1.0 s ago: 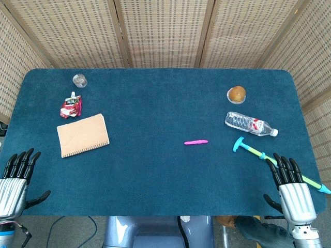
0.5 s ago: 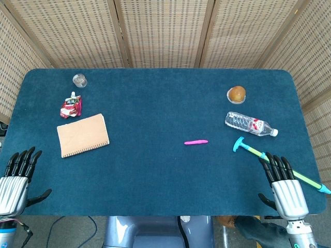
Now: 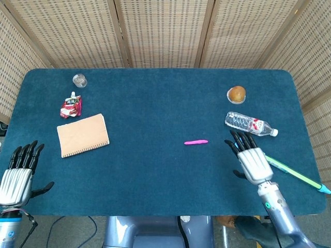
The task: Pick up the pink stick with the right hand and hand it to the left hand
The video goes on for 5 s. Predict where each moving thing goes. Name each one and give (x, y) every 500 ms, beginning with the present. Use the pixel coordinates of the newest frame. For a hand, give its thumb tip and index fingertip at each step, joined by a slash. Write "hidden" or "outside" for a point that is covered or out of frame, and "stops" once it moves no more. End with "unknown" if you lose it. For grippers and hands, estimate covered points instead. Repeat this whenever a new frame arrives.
pink putty stick: (196, 142) (196, 142) (196, 142) (196, 142) (196, 142) (195, 143) (191, 144) (181, 147) (161, 144) (150, 147) (149, 149)
left robot hand: (53, 183)/(43, 145) (52, 177)/(42, 140) (52, 176)/(42, 139) (52, 176)/(42, 139) (51, 176)/(41, 139) (52, 176)/(41, 139) (54, 175)/(45, 138) (62, 170)/(59, 132) (89, 155)/(99, 121) (119, 147)/(132, 125) (131, 149)/(143, 135)
right robot hand: (234, 172)/(226, 141) (205, 154)/(200, 135) (200, 149)/(197, 137) (200, 147)/(197, 138) (197, 146)/(195, 138) (197, 146)/(195, 141) (193, 147)/(192, 141) (182, 150)/(182, 144) (163, 148)/(163, 143) (152, 151)/(152, 146) (151, 152)/(151, 147)

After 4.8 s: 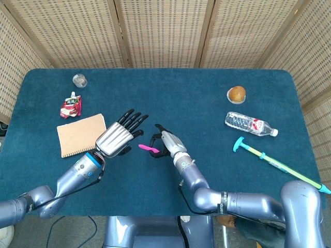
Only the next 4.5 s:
pink putty stick: (149, 149) (150, 149) (151, 149) (151, 149) (152, 150) (153, 150) (154, 150) (155, 149) (155, 147) (157, 143)
left robot hand: (130, 148)/(143, 133) (132, 152)/(142, 138) (138, 151)/(147, 140) (144, 150)/(151, 142) (146, 151)/(151, 144) (147, 151)/(150, 146) (148, 150)/(150, 146) (149, 150)/(151, 146) (149, 148)/(151, 144) (147, 141)/(149, 138)
right robot hand: (151, 152)/(151, 147) (152, 152)/(152, 147) (152, 152)/(152, 147) (153, 152)/(153, 147) (153, 152)/(154, 147) (154, 152)/(154, 147) (155, 152)/(156, 147) (156, 152)/(156, 147) (160, 150)/(160, 146) (166, 150)/(166, 145)

